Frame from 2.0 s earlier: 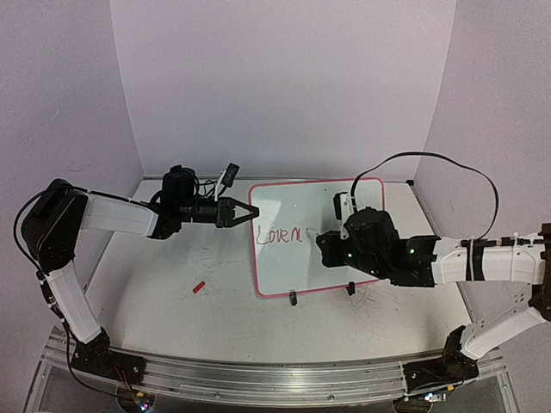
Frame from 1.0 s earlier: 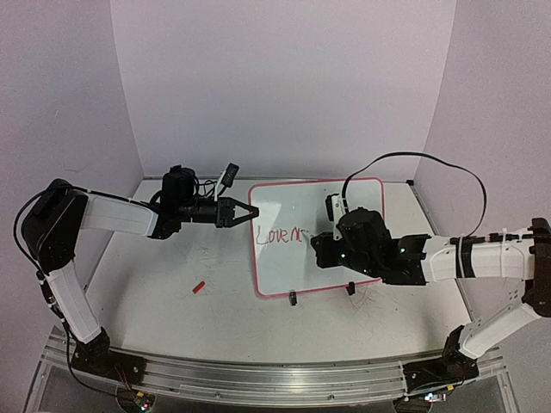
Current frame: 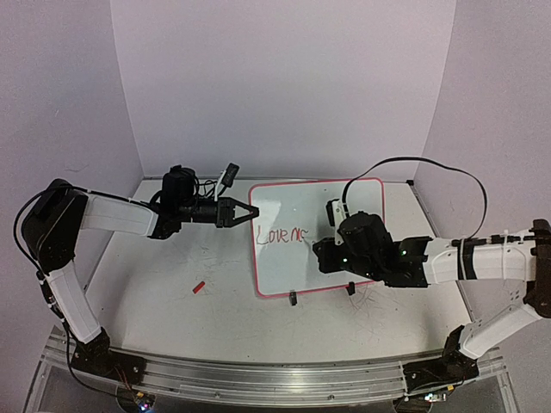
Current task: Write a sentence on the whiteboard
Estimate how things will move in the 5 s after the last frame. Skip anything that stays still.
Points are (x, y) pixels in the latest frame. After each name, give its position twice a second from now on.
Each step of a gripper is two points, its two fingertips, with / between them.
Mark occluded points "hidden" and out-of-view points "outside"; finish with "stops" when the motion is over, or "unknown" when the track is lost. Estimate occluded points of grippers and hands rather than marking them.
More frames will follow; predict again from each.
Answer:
white marker with red tip: (318, 247) (321, 241) (321, 241) (326, 231) (324, 223) (322, 231) (322, 240) (323, 248) (324, 243) (324, 238) (323, 238)
right gripper: (313, 249)/(317, 244) (316, 242)/(319, 238) (317, 243)/(320, 238) (322, 233)/(325, 228) (319, 226)/(323, 221) (318, 233)/(321, 227) (318, 241)/(322, 236) (319, 250)/(322, 245) (320, 244)/(323, 239) stops

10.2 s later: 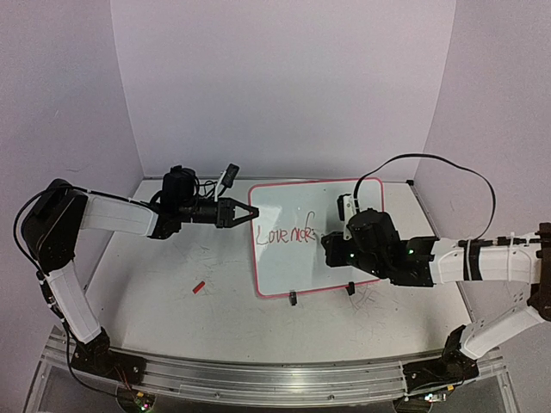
white marker with red tip: (326, 240) (329, 245) (335, 239) (336, 239) (334, 241) (331, 242) (335, 241) (341, 240) (347, 239) (350, 240) (346, 245)
right gripper: (322, 242)/(325, 237) (324, 247)/(327, 242) (330, 240)/(333, 235) (331, 240)/(334, 235) (329, 242)/(333, 237) (327, 243)/(330, 238) (331, 243)/(334, 238) (337, 242)/(340, 237) (343, 242)/(346, 237) (345, 243)/(349, 238) (342, 248)/(346, 243)

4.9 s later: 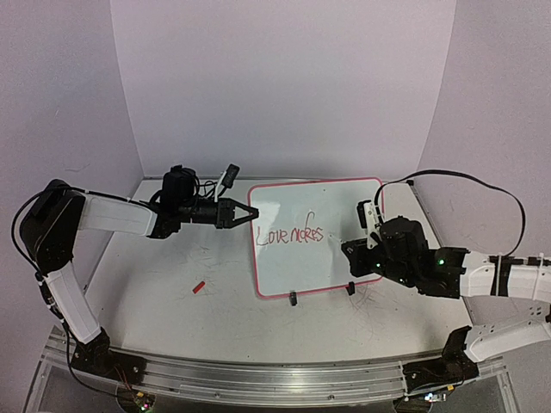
white marker with red tip: (346, 245) (349, 244) (348, 240) (347, 236) (347, 238) (347, 244) (350, 246) (350, 238) stops
right gripper: (342, 248)/(345, 243) (344, 247)/(348, 242) (343, 242)/(347, 237) (342, 237)/(346, 233) (343, 239)/(346, 235) (343, 245)/(346, 241) (346, 248)/(349, 243) (346, 240)/(350, 235) stops

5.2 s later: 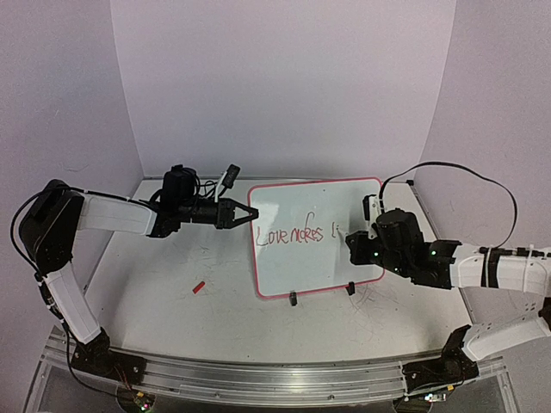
white marker with red tip: (350, 239) (350, 240) (350, 243) (354, 239) (357, 232) (356, 229) (355, 231) (354, 243) (354, 248) (353, 241) (355, 238)
right gripper: (346, 241)/(350, 236) (346, 242)/(350, 237) (346, 245)/(349, 240) (350, 241)/(353, 236) (353, 234)/(356, 229) (351, 231)/(355, 226) (350, 232)/(353, 228) (349, 244)/(353, 240) (349, 250)/(353, 245) (349, 243)/(352, 238) (350, 240)/(354, 235)

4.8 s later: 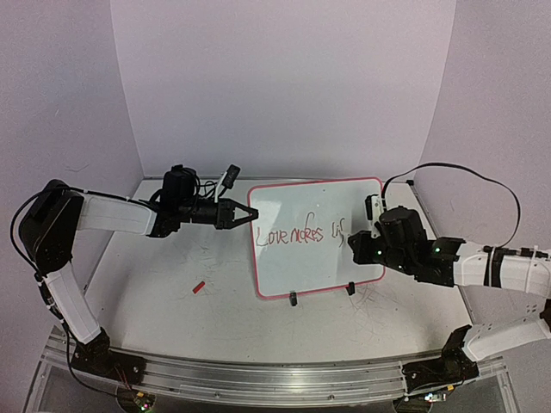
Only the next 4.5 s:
white marker with red tip: (353, 238) (357, 237) (358, 234) (359, 238) (359, 240) (358, 238) (359, 238) (362, 240) (367, 240) (375, 237)
right gripper: (349, 241)/(352, 236) (352, 239)/(356, 235) (353, 236)/(356, 231) (354, 240)/(358, 235) (355, 241)/(358, 237) (354, 241)/(358, 236) (354, 240)/(358, 235) (358, 242)/(361, 238) (363, 242)/(366, 238) (371, 238)/(375, 233)

